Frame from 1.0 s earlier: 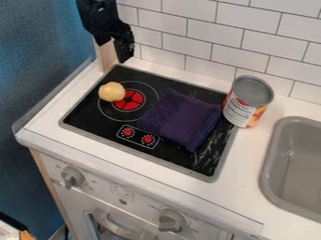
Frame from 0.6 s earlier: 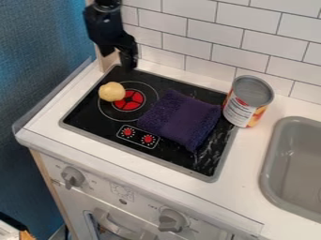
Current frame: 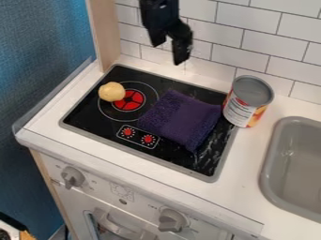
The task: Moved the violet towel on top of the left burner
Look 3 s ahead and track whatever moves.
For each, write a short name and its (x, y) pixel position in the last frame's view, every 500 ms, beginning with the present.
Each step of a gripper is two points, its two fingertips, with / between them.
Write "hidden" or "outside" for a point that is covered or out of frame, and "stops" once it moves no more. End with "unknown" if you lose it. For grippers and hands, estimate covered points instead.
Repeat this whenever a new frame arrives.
violet towel: (181, 118) (181, 118) (181, 118) (179, 116) (177, 105) (147, 90) (126, 85)
yellow potato: (112, 92) (112, 92) (112, 92) (112, 92) (112, 92) (105, 91) (85, 87)
black robot gripper: (156, 46)/(179, 64) (172, 73)/(195, 91) (169, 102)/(192, 119) (166, 109)/(188, 125) (165, 98)/(189, 109) (133, 85)/(159, 94) (111, 79)/(139, 87)

